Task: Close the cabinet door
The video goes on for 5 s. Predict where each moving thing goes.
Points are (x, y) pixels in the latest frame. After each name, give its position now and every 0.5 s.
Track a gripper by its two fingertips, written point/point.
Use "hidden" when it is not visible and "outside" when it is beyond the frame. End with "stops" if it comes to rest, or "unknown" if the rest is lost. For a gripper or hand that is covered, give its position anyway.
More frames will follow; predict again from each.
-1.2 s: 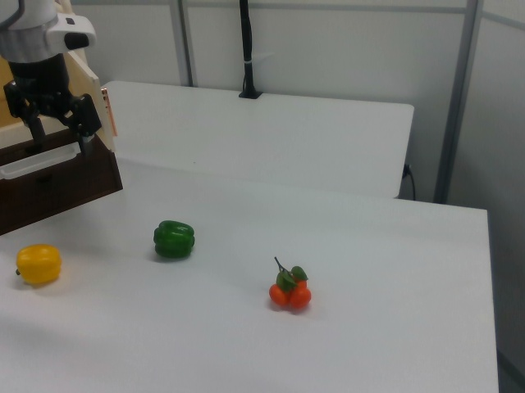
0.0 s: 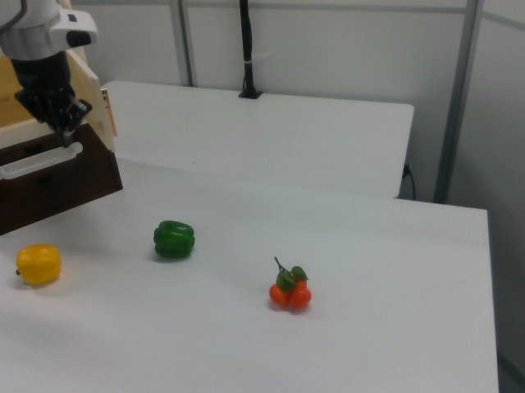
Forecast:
cream cabinet door: (89, 97) (89, 97) (89, 97) (77, 98) (61, 99) (45, 99) (32, 91) (25, 86) stops
gripper: (69, 146)/(68, 146) (126, 98)/(125, 98) (160, 91)/(160, 90) (133, 95)/(133, 95) (104, 117)/(104, 116) (54, 121)/(54, 121) (9, 117)/(9, 117) outside outside outside (14, 139)/(5, 130)

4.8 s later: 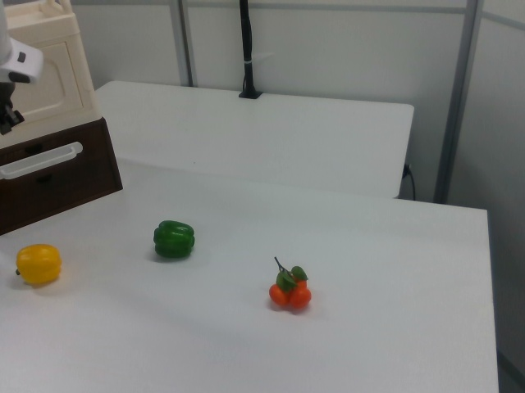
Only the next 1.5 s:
gripper: (5, 131)/(2, 127) (26, 153)/(0, 134) (48, 155)/(14, 137) (73, 148)/(30, 137)

